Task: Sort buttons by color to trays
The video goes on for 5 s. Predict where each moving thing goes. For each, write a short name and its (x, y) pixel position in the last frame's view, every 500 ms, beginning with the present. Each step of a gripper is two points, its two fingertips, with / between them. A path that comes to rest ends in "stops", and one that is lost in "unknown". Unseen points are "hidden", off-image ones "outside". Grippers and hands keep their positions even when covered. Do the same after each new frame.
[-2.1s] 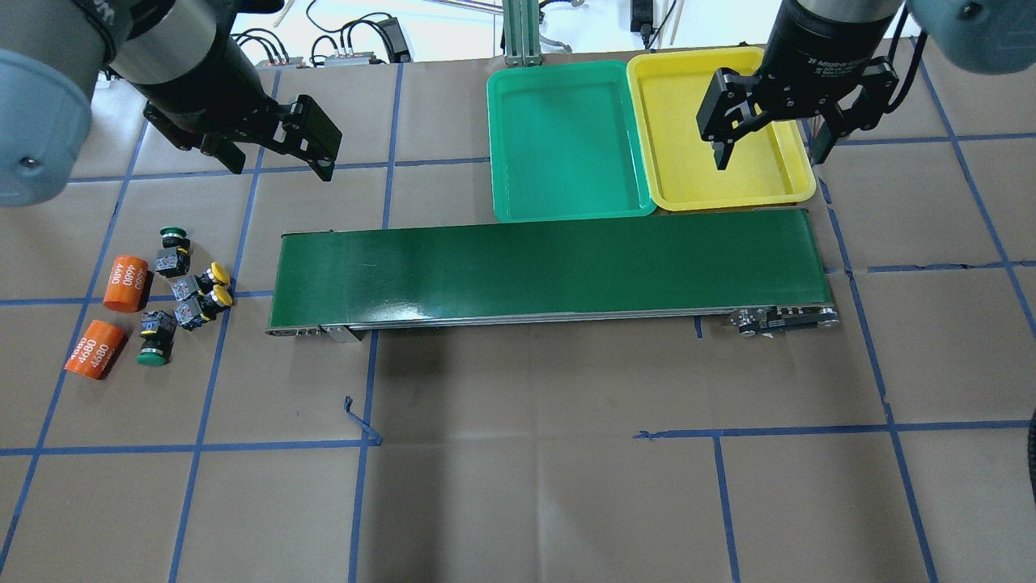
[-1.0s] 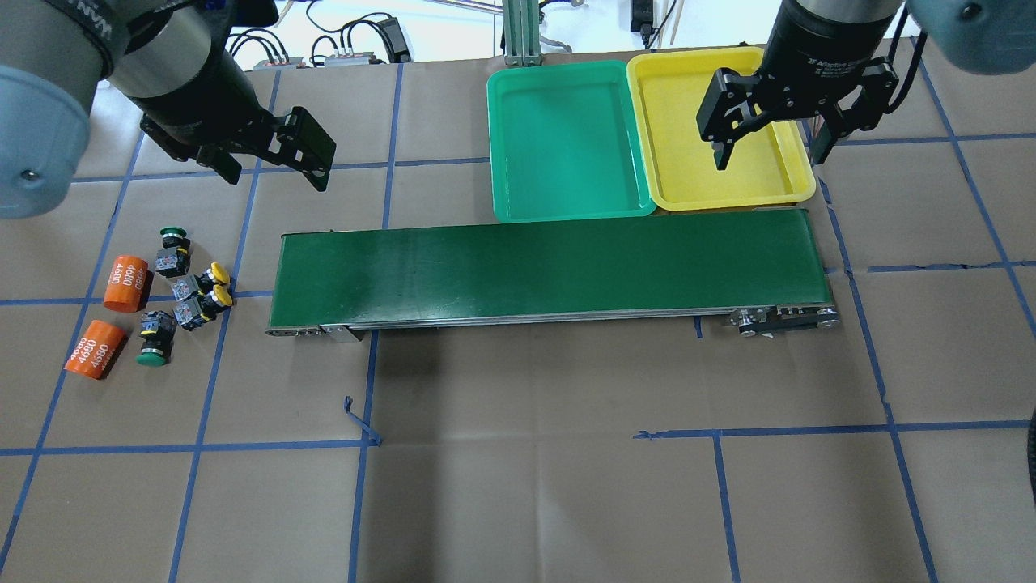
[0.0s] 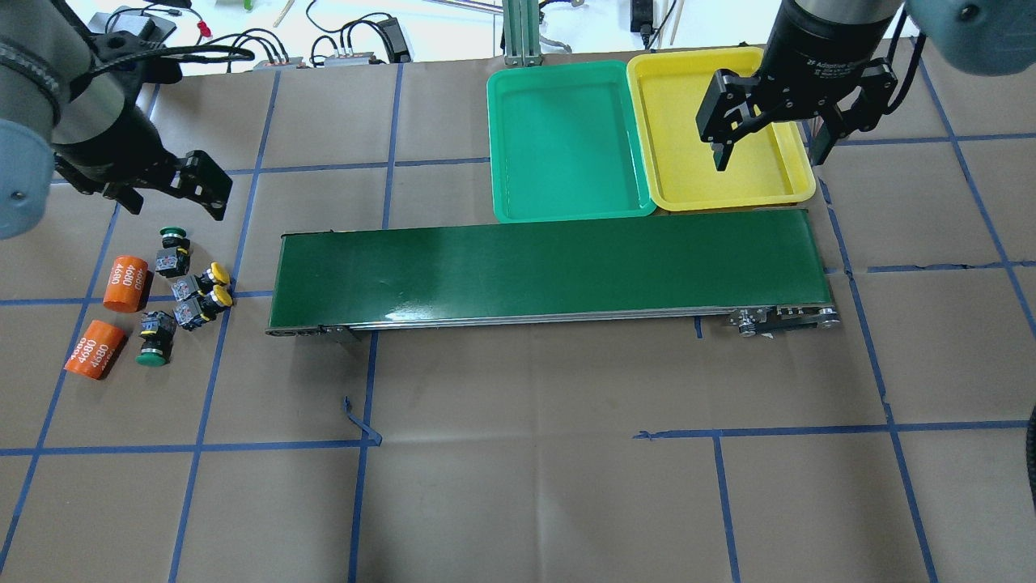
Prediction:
orange cylinder: (96, 348) (96, 348) (96, 348) (96, 348) (100, 350) (96, 327) (127, 277) (244, 252) (322, 262) (356, 271) (381, 282)
robot's left gripper: (144, 209)/(221, 215) (58, 249)/(128, 251) (19, 293)/(70, 306) (48, 333)/(89, 350) (80, 355)/(112, 370) (79, 346)/(101, 356) (110, 281)/(127, 298) (232, 246)/(238, 272) (318, 257)/(314, 287) (347, 265)/(341, 295) (345, 255)/(336, 299)

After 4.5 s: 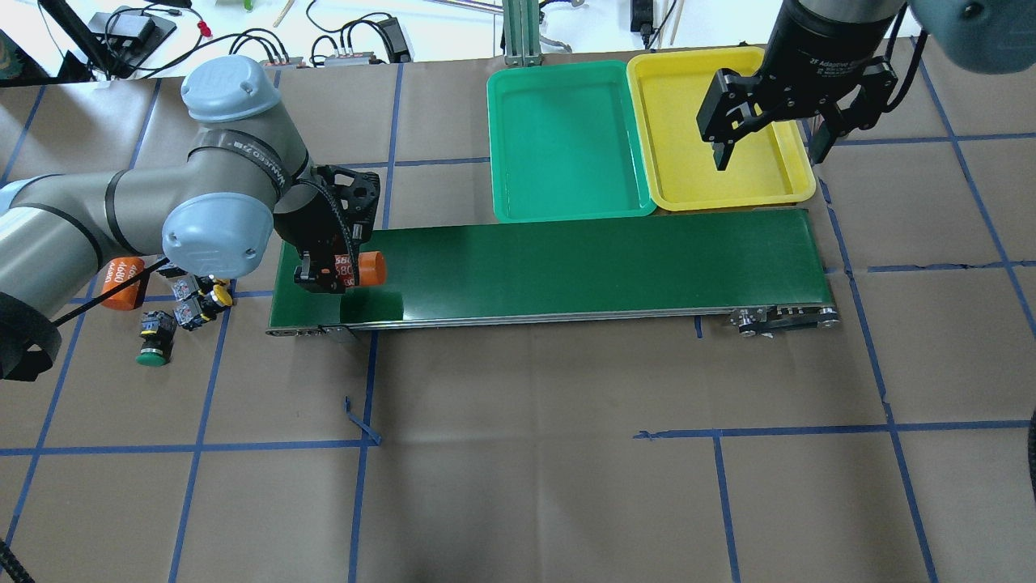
orange cylinder: (356, 270) (381, 281) (412, 273) (445, 271) (478, 269) (512, 267) (544, 266) (576, 265) (609, 263) (643, 261) (675, 261)
green push button: (155, 338) (155, 338) (155, 338) (155, 338) (155, 338) (155, 338) (149, 332) (144, 326) (130, 305) (192, 262) (287, 249)
robot's left gripper: (347, 265)/(341, 295) (346, 256)/(337, 299) (238, 239)/(239, 291) (149, 269)/(167, 312) (138, 311)/(174, 337) (141, 324)/(180, 338) (142, 331)/(179, 343) (146, 336)/(165, 343) (122, 308)/(136, 317) (180, 253)/(184, 270) (293, 242)/(291, 261)
robot's right gripper: (722, 163)/(809, 157) (722, 164)/(810, 158) (721, 168)/(807, 158) (721, 214)/(785, 179) (707, 265)/(731, 207) (706, 250)/(702, 184) (707, 247)/(701, 181) (715, 244)/(704, 178) stops

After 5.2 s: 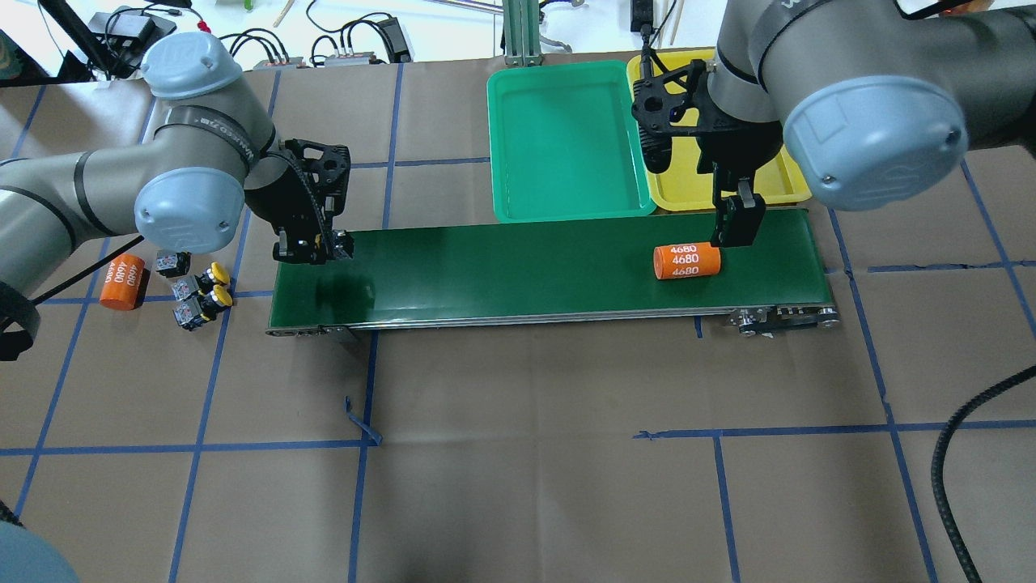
orange cylinder: (686, 261) (718, 259) (752, 258) (787, 256) (822, 261) (851, 273) (872, 284) (893, 295) (903, 308) stops
orange cylinder: (123, 282) (123, 282) (123, 282) (123, 282) (123, 282) (121, 281) (117, 278) (113, 276) (99, 248) (202, 229) (310, 258)
green push button: (322, 249) (353, 271) (386, 271) (418, 268) (451, 266) (484, 265) (515, 263) (547, 261) (579, 261) (611, 261) (642, 261)
robot's left gripper: (323, 246)/(319, 265) (351, 262)/(347, 284) (310, 225)/(307, 278) (197, 228)/(210, 275) (120, 244)/(149, 279) (85, 257)/(126, 278) (101, 268)/(137, 285) (111, 273)/(139, 287) (101, 241)/(122, 256) (211, 223)/(216, 248) (319, 254)/(312, 282)
robot's right gripper: (718, 241)/(706, 174) (714, 244)/(706, 177) (716, 245)/(708, 178) (715, 245)/(707, 179) (713, 246)/(705, 179) (711, 247)/(703, 181) (712, 248)/(703, 183) (709, 253)/(699, 188) (683, 256)/(674, 192) (637, 271)/(628, 213) (642, 286)/(630, 233)

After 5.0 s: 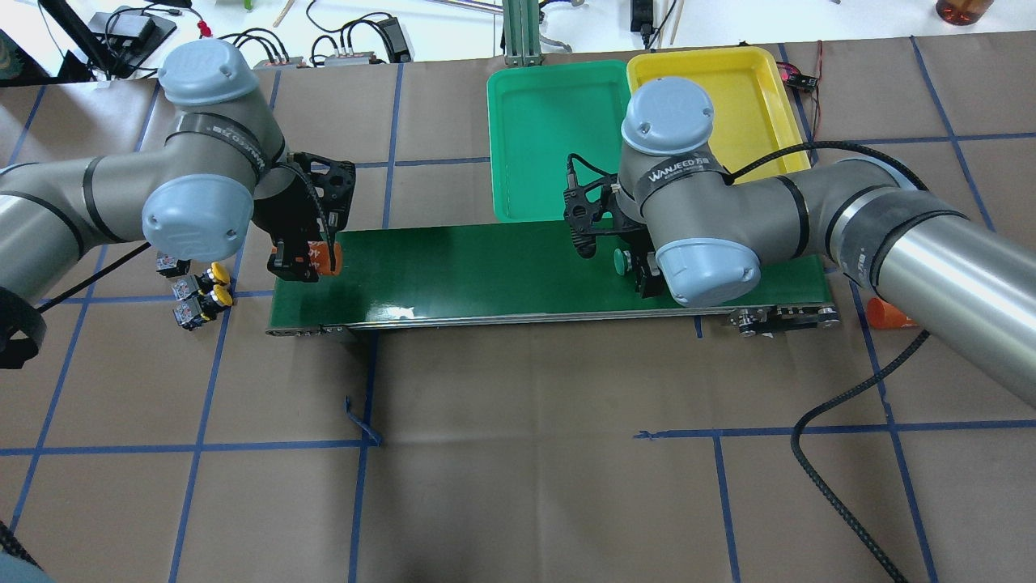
orange cylinder: (312, 259) (341, 276) (371, 279) (403, 276) (434, 275) (466, 272) (496, 270) (530, 269) (565, 267) (596, 266) (631, 264)
green push button: (643, 261) (678, 258) (679, 223) (660, 169) (613, 146) (575, 169) stops
green push button: (173, 251) (173, 251) (173, 251) (173, 251) (173, 251) (173, 251) (173, 251) (175, 247) (178, 230) (248, 230) (300, 266)
robot's left gripper: (320, 254)/(313, 283) (332, 262)/(324, 298) (265, 241)/(268, 286) (154, 231)/(182, 264) (128, 219)/(176, 230) (153, 242)/(197, 247) (165, 252)/(203, 257) (173, 250)/(195, 253) (179, 227)/(198, 236) (254, 230)/(261, 249) (311, 265)/(307, 287)
robot's right gripper: (643, 286)/(630, 233) (677, 276)/(668, 243) (703, 248)/(698, 228) (678, 174)/(673, 153) (601, 152)/(597, 132) (592, 151)/(586, 111) (613, 152)/(604, 95) (706, 209)/(693, 144) (692, 244)/(679, 178) (681, 258)/(669, 195) (680, 260)/(668, 198)

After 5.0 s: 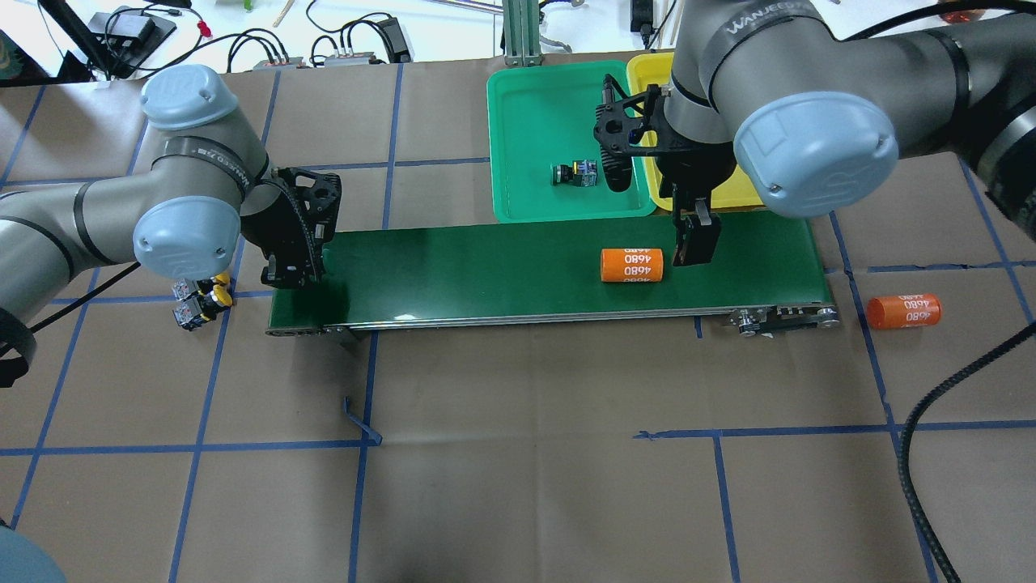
orange cylinder: (631, 264) (665, 263) (698, 262) (731, 259) (765, 259) (798, 258) (848, 270) hidden hidden hidden (895, 279)
green push button: (301, 267) (335, 270) (367, 272) (397, 271) (429, 269) (460, 267) (493, 266) (526, 265) (558, 264) (588, 257) (618, 239)
yellow push button: (199, 283) (199, 283) (199, 283) (199, 283) (199, 283) (199, 283) (200, 282) (198, 279) (194, 275) (183, 264) (202, 245)
robot's left gripper: (312, 265)/(308, 288) (328, 256)/(321, 292) (264, 228)/(266, 278) (194, 240)/(212, 282) (186, 237)/(207, 277) (190, 252)/(211, 291) (199, 260)/(218, 298) (197, 252)/(216, 290) (208, 265)/(219, 289) (204, 264)/(205, 267) (214, 250)/(215, 253)
robot's right gripper: (680, 261)/(668, 198) (681, 269)/(669, 207) (681, 269)/(669, 208) (672, 263)/(664, 202) (668, 266)/(660, 205) (661, 265)/(654, 205) (613, 268)/(607, 209) (546, 274)/(544, 217) (557, 283)/(551, 230) (603, 273)/(601, 231) (633, 254)/(631, 236)

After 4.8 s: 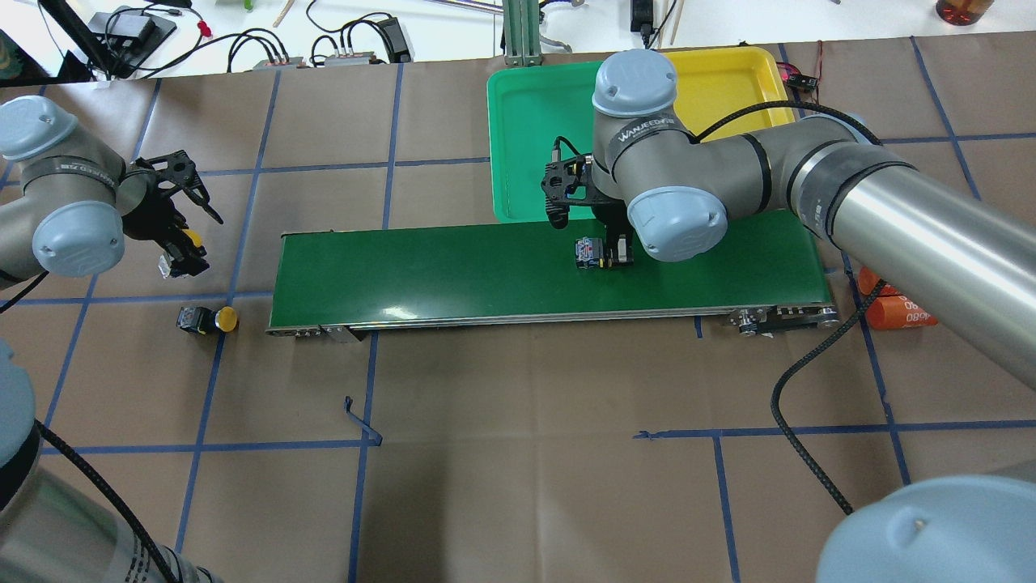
green push button: (604, 251) (648, 214) (622, 164) (608, 140) (607, 139) (607, 139) (607, 139) (607, 139) hidden hidden hidden
yellow push button: (181, 254) (247, 225) (312, 248) (345, 265) (385, 268) (418, 267) (450, 266) (482, 264) (514, 263) (545, 258) (577, 253)
yellow push button: (207, 319) (207, 319) (207, 319) (207, 319) (207, 319) (207, 319) (207, 319) (207, 319) (207, 319) (229, 308) (260, 292)
robot's left gripper: (205, 255)/(207, 259) (270, 233)/(272, 237) (355, 259)/(355, 263) (364, 270)/(364, 286) (359, 248)/(363, 287) (279, 249)/(287, 288) (196, 276)/(190, 315) (198, 288)/(183, 327) (217, 307)/(199, 350) (212, 313)/(203, 335) (211, 283)/(202, 306)
robot's right gripper: (618, 263)/(617, 243) (660, 224)/(658, 205) (639, 149)/(638, 130) (610, 117)/(610, 73) (636, 129)/(634, 78) (666, 199)/(659, 148) (668, 223)/(662, 170) (648, 233)/(642, 179) (584, 255)/(581, 199) (553, 283)/(549, 230) (583, 290)/(576, 239)

